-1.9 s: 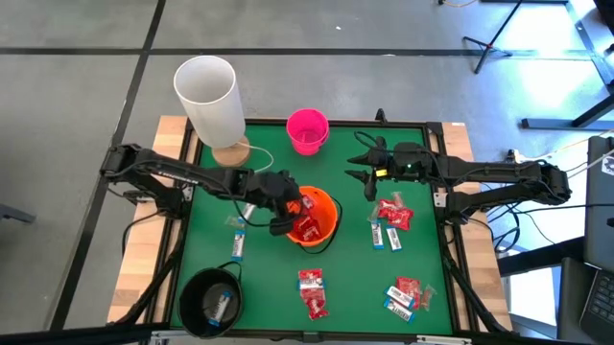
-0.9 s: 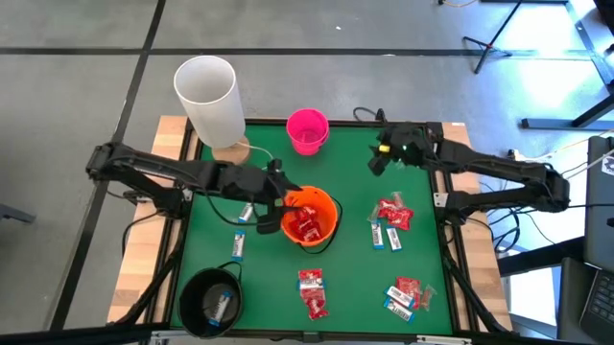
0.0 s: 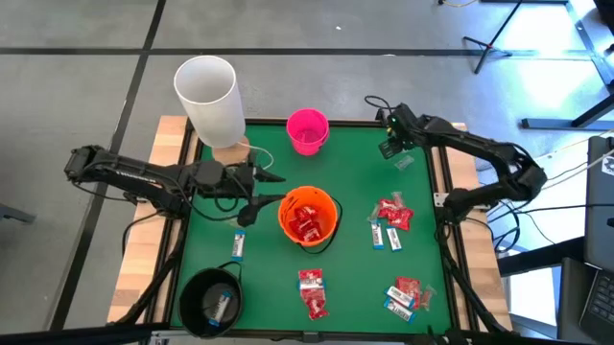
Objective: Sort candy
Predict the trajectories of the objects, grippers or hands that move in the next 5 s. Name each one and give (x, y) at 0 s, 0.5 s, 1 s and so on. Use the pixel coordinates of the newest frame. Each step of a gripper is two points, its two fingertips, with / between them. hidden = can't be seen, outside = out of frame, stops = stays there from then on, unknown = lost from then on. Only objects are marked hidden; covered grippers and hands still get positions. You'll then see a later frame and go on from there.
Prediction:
clear-wrapped candy: hidden hidden hidden hidden hidden (345, 128) (319, 124) (314, 125) (308, 136) stops
robot's right gripper: (395, 143)/(403, 139) (397, 145)/(405, 142) (398, 147)/(404, 145) (404, 147)/(405, 147) (377, 143)/(377, 143) (341, 128)/(341, 128) (316, 126)/(316, 126) (314, 123)/(314, 123) (314, 126)/(319, 118) (363, 161)/(370, 150) (396, 167)/(407, 163)

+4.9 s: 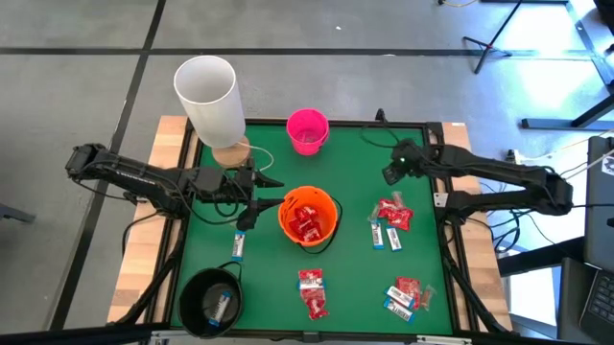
clear-wrapped candy: hidden hidden hidden hidden hidden (327, 147) (319, 129) (314, 128) (310, 131) (306, 135) (305, 136)
robot's left gripper: (284, 186)/(284, 200) (284, 186)/(284, 200) (284, 187)/(284, 201) (283, 188)/(284, 202) (283, 187)/(284, 201) (283, 186)/(284, 199) (283, 185)/(284, 199) (283, 185)/(284, 199) (283, 185)/(284, 198) (273, 188)/(277, 199) (260, 192)/(266, 200)
robot's right gripper: (393, 166)/(404, 161) (395, 170)/(406, 166) (393, 173)/(401, 170) (390, 170)/(390, 170) (363, 156)/(363, 156) (337, 153)/(337, 153) (322, 130)/(322, 130) (318, 130)/(318, 130) (317, 130)/(319, 126) (324, 134)/(326, 126) (325, 156)/(327, 146)

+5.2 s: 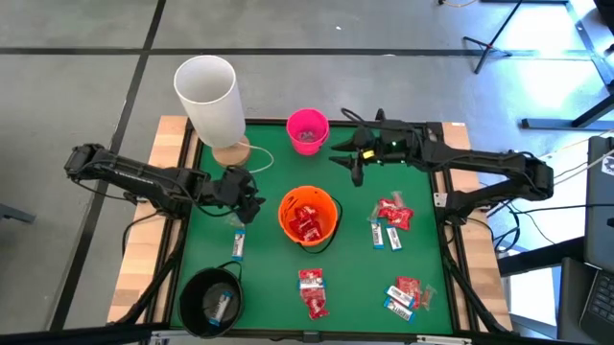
blue and white candy bar: hidden hidden (247, 213) (247, 213) (247, 213) (247, 213) (243, 222) (233, 245) (221, 267) (219, 277) (216, 292)
robot's left gripper: (258, 192)/(265, 200) (259, 185)/(266, 193) (243, 200)/(252, 206) (243, 207)/(252, 214) (243, 210)/(251, 216) (248, 212)/(252, 215) (255, 215)/(258, 219) (216, 257)/(220, 261) (206, 285)/(210, 289) (209, 287)/(213, 292) (210, 285)/(217, 292)

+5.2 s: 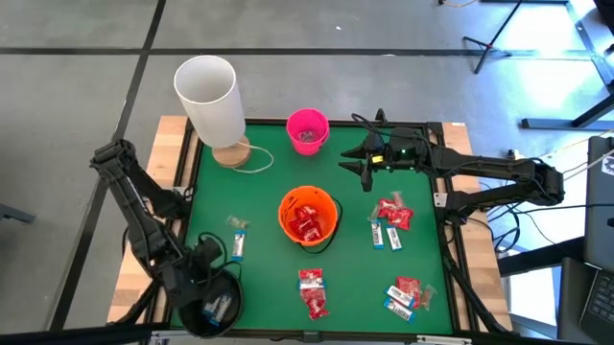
blue and white candy bar: (238, 245) (238, 245) (238, 245) (238, 245) (239, 245) (240, 246) (247, 246) hidden hidden hidden (212, 288)
robot's left gripper: (213, 279)/(220, 287) (220, 238)/(229, 245) (235, 241)/(243, 245) (234, 239)/(243, 243) (234, 242)/(243, 246) (238, 241)/(243, 244) (249, 243)/(253, 246) (252, 228)/(256, 231) (238, 266)/(240, 271) (208, 292)/(212, 296) (205, 294)/(210, 300)

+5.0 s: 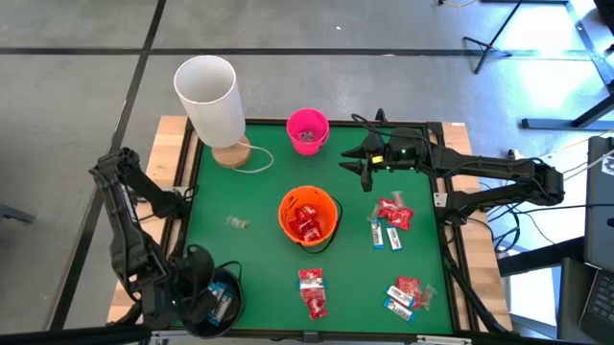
blue and white candy bar: (212, 288) (220, 297) (222, 303) stops
clear-wrapped candy: (237, 222) (237, 222) (237, 222) hidden hidden hidden hidden hidden hidden (302, 169) (306, 167)
robot's left gripper: (205, 294)/(210, 300) (210, 281)/(216, 290) (219, 226)/(227, 235) (236, 221)/(241, 230) (229, 216)/(238, 225) (228, 216)/(241, 225) (231, 218)/(238, 223) (249, 215)/(249, 215) (281, 190)/(282, 191) (308, 172)/(308, 174) (310, 168)/(310, 170)
robot's right gripper: (339, 164)/(341, 155) (339, 164)/(341, 155) (339, 164)/(341, 155) (339, 164)/(341, 156) (339, 164)/(341, 155) (339, 164)/(341, 155) (339, 164)/(341, 155) (339, 164)/(341, 155) (339, 164)/(341, 155) (328, 167)/(328, 159) (315, 179)/(314, 171)

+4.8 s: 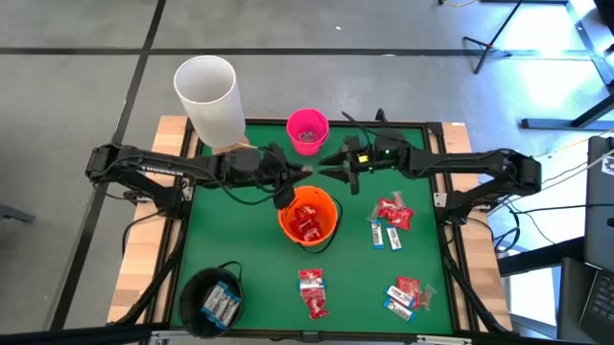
clear-wrapped candy: (306, 169) (307, 165) (314, 170) (314, 170) (313, 168) (318, 132) (307, 131) (305, 137) stops
robot's left gripper: (310, 170)/(311, 172) (310, 166)/(311, 168) (317, 172)/(318, 173) (317, 170)/(318, 172) (307, 161)/(311, 172) (287, 156)/(293, 167) (288, 159)/(294, 170) (287, 163)/(293, 174) (284, 163)/(290, 174) stops
robot's right gripper: (319, 174)/(318, 165) (313, 178)/(312, 169) (313, 178)/(312, 169) (312, 175)/(312, 174) (312, 171)/(312, 170) (319, 136)/(319, 135) (310, 134)/(311, 133) (308, 134)/(311, 130) (326, 148)/(328, 141) (361, 186)/(364, 179) (391, 211)/(395, 205)

